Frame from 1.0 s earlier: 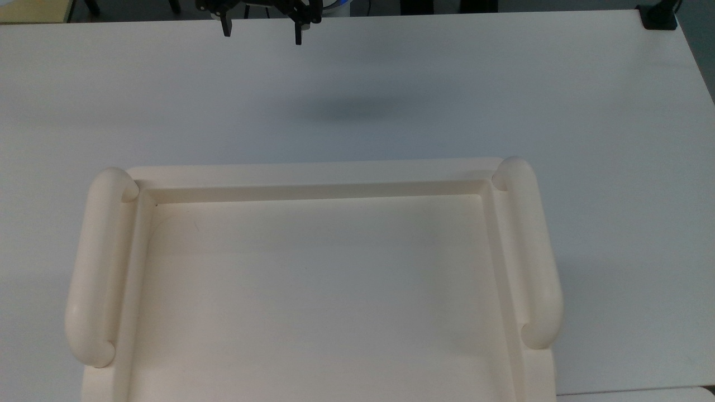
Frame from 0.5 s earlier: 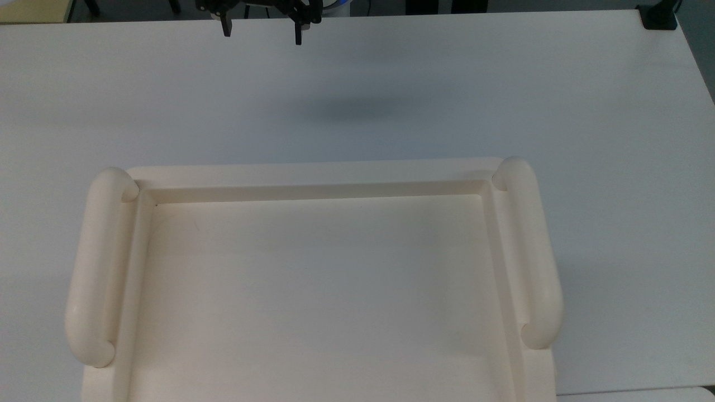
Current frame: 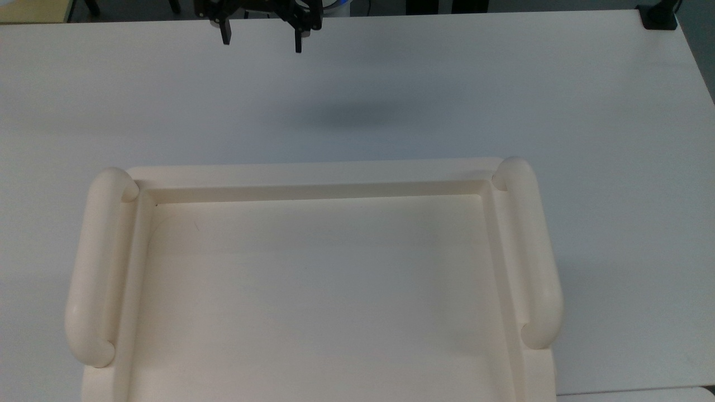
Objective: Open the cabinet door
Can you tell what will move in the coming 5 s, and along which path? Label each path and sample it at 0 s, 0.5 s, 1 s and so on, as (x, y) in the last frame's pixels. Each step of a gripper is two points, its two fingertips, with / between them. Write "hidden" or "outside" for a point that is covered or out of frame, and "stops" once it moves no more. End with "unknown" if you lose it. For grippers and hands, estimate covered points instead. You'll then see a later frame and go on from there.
gripper: (232, 44)/(296, 52) (255, 75)/(324, 80) (293, 122)/(366, 128) (340, 154)/(419, 156) (359, 172)/(435, 176) (378, 186)/(441, 191) (389, 196)/(444, 203) (403, 202)/(438, 207) (422, 205)/(433, 206) (418, 189)/(430, 191) (370, 128)/(415, 138)

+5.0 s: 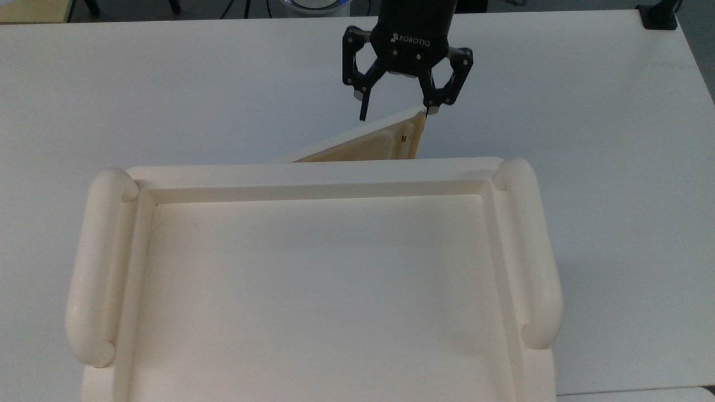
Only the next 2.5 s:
cream cabinet door: (315, 179) (303, 162) (295, 151) (291, 147) (267, 133) (228, 120)
gripper: (366, 121)/(416, 131) (339, 35)/(412, 47) (364, 54)/(446, 59) (369, 85)/(447, 89) (325, 84)/(397, 90) (310, 72)/(378, 79)

